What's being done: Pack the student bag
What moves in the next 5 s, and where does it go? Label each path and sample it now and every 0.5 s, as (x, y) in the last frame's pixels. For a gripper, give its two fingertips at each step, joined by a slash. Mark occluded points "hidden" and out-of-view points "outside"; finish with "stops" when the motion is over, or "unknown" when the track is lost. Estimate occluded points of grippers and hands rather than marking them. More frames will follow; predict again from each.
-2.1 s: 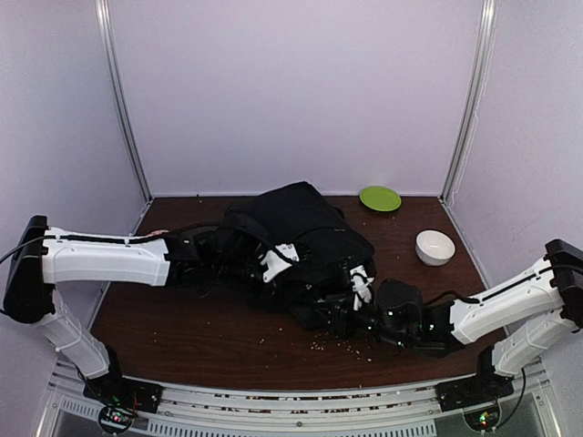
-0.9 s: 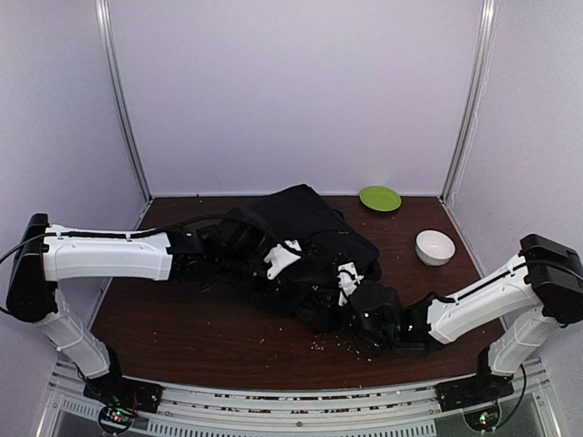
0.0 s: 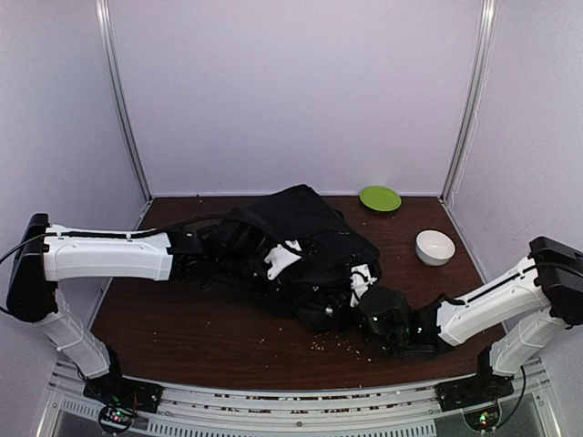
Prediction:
black backpack: (302, 252) (302, 253) (302, 253) (303, 254) (303, 254) (307, 254) (311, 255) (317, 253) stops
left gripper: (304, 292)/(307, 288) (304, 292)/(307, 287) (304, 291)/(307, 287) (304, 291)/(307, 287) (304, 291)/(307, 287) (308, 291)/(311, 287) (313, 291)/(316, 287) (324, 288)/(327, 285) stops
right gripper: (326, 301)/(332, 292) (323, 301)/(328, 291) (319, 300)/(325, 291) (318, 297)/(322, 290) (316, 293)/(320, 289) (327, 298)/(330, 294) (342, 305)/(344, 301) (348, 306)/(351, 301) (348, 305)/(352, 297) (347, 300)/(351, 292) (343, 292)/(348, 285)

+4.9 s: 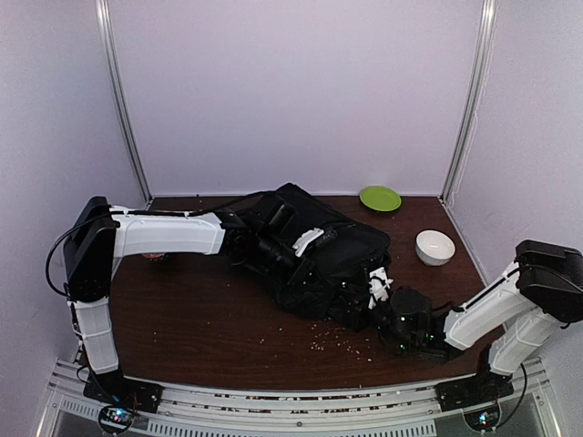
black backpack: (318, 252) (318, 252) (318, 252) (319, 252) (320, 252) (315, 252) (310, 252) (301, 252) (291, 251) (284, 250) (285, 250)
left gripper: (327, 288)/(331, 284) (327, 288)/(331, 284) (327, 288)/(331, 284) (329, 290)/(332, 287) (331, 293)/(334, 289) (315, 294)/(319, 290) (300, 295)/(303, 291) (278, 295)/(281, 291) (252, 277)/(256, 269) (230, 278)/(233, 266) (231, 280)/(228, 266)
right gripper: (343, 292)/(348, 285) (343, 289)/(346, 283) (344, 288)/(347, 283) (359, 286)/(362, 282) (373, 285)/(377, 280) (371, 282)/(374, 275) (369, 279)/(371, 269) (376, 248)/(378, 241) (363, 263)/(364, 257) (344, 267)/(348, 258) (319, 255)/(324, 244)

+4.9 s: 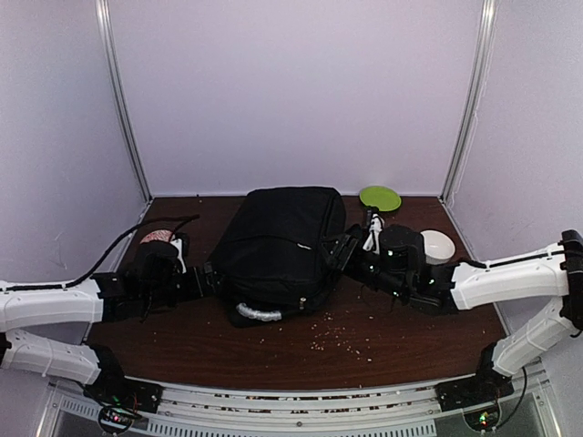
left gripper: (230, 284)/(228, 270) (232, 267)/(229, 255) (234, 252)/(231, 242) (240, 268)/(239, 259) (246, 279)/(245, 271) (248, 282)/(247, 275) (250, 283)/(249, 276) (269, 289)/(269, 282) (300, 299)/(301, 289) (316, 303)/(318, 293) (324, 304)/(326, 295)
right gripper: (320, 249)/(325, 238) (317, 272)/(322, 261) (314, 296)/(319, 286) (299, 302)/(305, 292) (286, 302)/(294, 292) (290, 301)/(297, 292) (299, 300)/(303, 294) (316, 298)/(319, 293) (337, 297)/(339, 292) (345, 296)/(347, 291) (345, 296)/(346, 291)

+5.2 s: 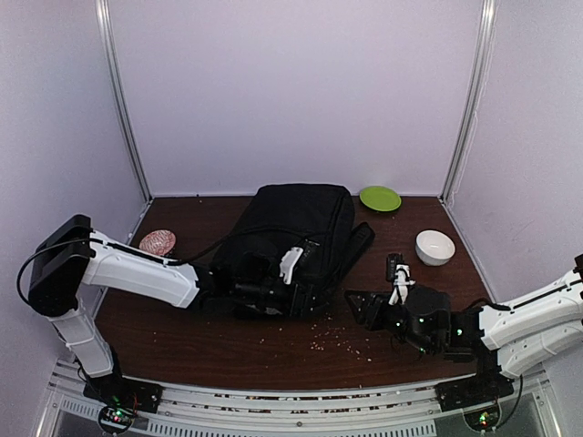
left gripper: (328, 305)/(330, 296) (308, 297)/(310, 288) (289, 290)/(290, 281) (274, 285)/(275, 276) (273, 288)/(274, 279) (273, 289)/(274, 281) (274, 290)/(275, 284) (274, 292)/(275, 286) (274, 292)/(275, 287) (273, 293)/(274, 288) (271, 296)/(272, 290)
right gripper: (344, 296)/(346, 291) (335, 301)/(338, 295) (327, 306)/(329, 299) (315, 307)/(319, 300) (311, 308)/(314, 301) (308, 313)/(312, 306) (308, 307)/(312, 301) (307, 304)/(311, 298) (306, 304)/(310, 299) (310, 304)/(313, 299) (321, 301)/(324, 297)

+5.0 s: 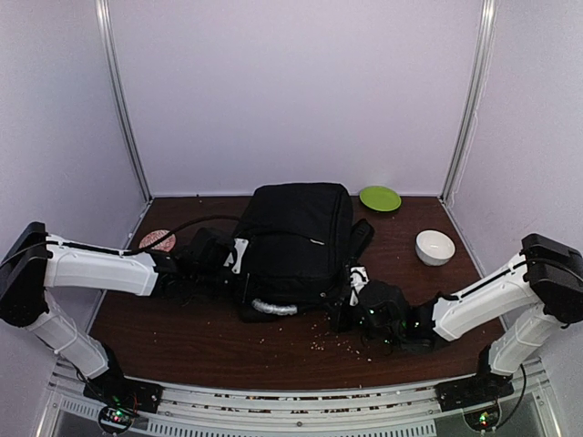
left gripper: (271, 295)/(271, 290) (274, 314)/(279, 304) (278, 332)/(287, 318) (298, 324)/(303, 311) (307, 316)/(309, 308) (305, 314)/(308, 309) (303, 315)/(306, 309) (300, 315)/(303, 310) (299, 315)/(301, 310) stops

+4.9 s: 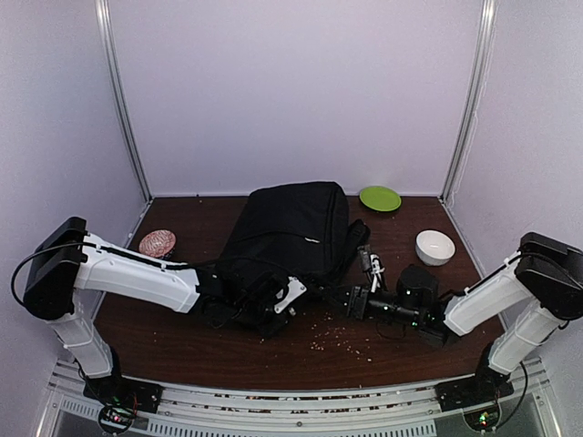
left gripper: (295, 315)/(298, 310) (293, 315)/(296, 310) (293, 317)/(296, 311) (293, 318)/(296, 312) (293, 318)/(296, 312) (293, 318)/(296, 312) (293, 318)/(296, 312) (295, 319)/(298, 313) (292, 320)/(295, 315) (288, 323)/(291, 317) (286, 324)/(289, 319)
right gripper: (321, 290)/(322, 287) (314, 290)/(316, 287) (312, 293)/(313, 290) (311, 296)/(312, 291) (312, 298)/(314, 292) (317, 305)/(320, 299) (329, 303)/(332, 297) (340, 291)/(343, 286) (342, 287)/(345, 282) (341, 284)/(344, 279) (341, 281)/(343, 277)

